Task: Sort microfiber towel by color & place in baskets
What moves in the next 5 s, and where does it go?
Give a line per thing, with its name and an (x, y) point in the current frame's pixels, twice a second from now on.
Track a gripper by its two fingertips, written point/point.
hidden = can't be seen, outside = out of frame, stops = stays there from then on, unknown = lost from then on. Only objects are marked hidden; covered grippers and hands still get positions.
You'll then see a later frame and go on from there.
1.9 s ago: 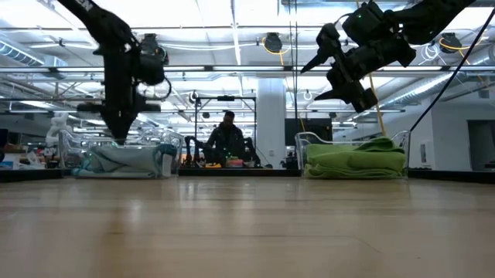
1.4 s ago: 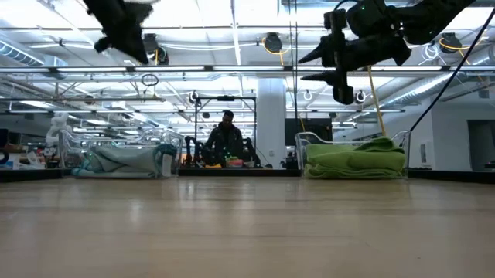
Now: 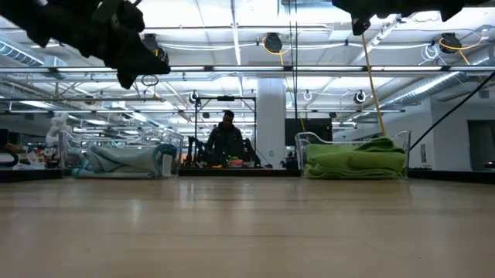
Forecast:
robot's left gripper: (170, 71)/(170, 71) (161, 86)/(161, 86) (152, 95)/(152, 95) (150, 76)/(150, 76) (141, 70)/(141, 70) (126, 64)/(126, 64) (125, 68)/(125, 68) (118, 62)/(118, 62) (121, 69)/(121, 69) stops
robot's right gripper: outside (338, 20)/(338, 20) (360, 42)/(360, 42) (380, 39)/(380, 39) (382, 61)/(382, 61) (379, 57)/(379, 57) (377, 61)/(377, 61) (376, 75)/(376, 75) (392, 72)/(392, 72) (409, 63)/(409, 63) (408, 65)/(408, 65)

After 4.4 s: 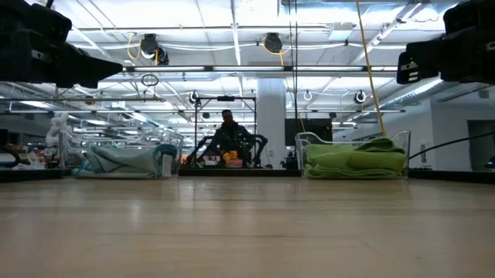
robot's left gripper: (122, 70)/(122, 70) (122, 70)/(122, 70) (122, 70)/(122, 70) (122, 70)/(122, 70) (124, 71)/(124, 71) (122, 72)/(122, 72) (120, 87)/(120, 87) (118, 64)/(118, 64) (118, 71)/(118, 71) stops
robot's right gripper: (410, 63)/(410, 63) (409, 63)/(409, 63) (403, 76)/(403, 76) (391, 81)/(391, 81) (391, 96)/(391, 96) (391, 96)/(391, 96) (391, 95)/(391, 95) (391, 94)/(391, 94) (389, 88)/(389, 88) (390, 59)/(390, 59) (398, 73)/(398, 73)

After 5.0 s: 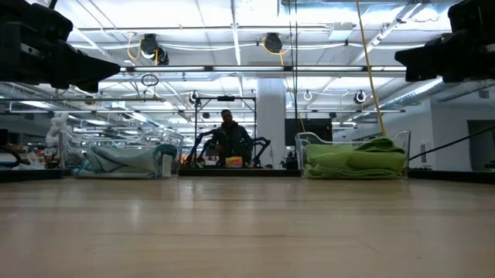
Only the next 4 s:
robot's right gripper: (398, 73)/(398, 73) (394, 78)/(394, 78) (391, 81)/(391, 81) stops

